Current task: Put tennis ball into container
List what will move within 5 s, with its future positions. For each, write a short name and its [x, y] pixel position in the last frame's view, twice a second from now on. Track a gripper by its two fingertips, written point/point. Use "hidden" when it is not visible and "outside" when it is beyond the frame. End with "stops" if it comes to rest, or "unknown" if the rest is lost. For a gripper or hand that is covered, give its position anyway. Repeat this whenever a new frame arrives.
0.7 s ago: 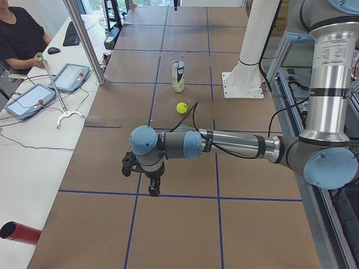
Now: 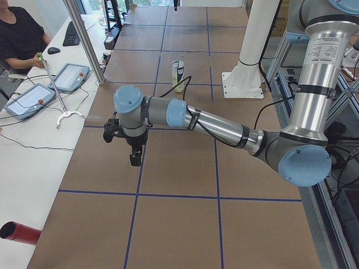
yellow tennis ball: hidden hidden [182, 108] [182, 108] [182, 108] [182, 108] [182, 108] [182, 101] [180, 82] [179, 62] [177, 54]
black robot gripper: [135, 166]/[137, 163] [148, 140]/[149, 136] [161, 113]/[161, 110] [170, 104]/[170, 101] [176, 109]/[177, 106] [178, 111]/[179, 107] [180, 112]/[181, 108] [181, 105]/[181, 101] [180, 85]/[180, 81] [179, 65]/[179, 61] [178, 57]/[178, 53]

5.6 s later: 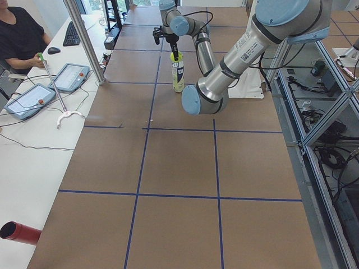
yellow tennis ball: [177, 57] [177, 62] [178, 66] stops
black robot gripper: [177, 60]/[177, 56] [178, 60]/[178, 56] [178, 61]/[178, 58] [159, 75]/[159, 72] [155, 125]/[156, 122] [151, 175]/[153, 171] [150, 210]/[153, 206] [154, 211]/[157, 206] [157, 211]/[159, 207] stops

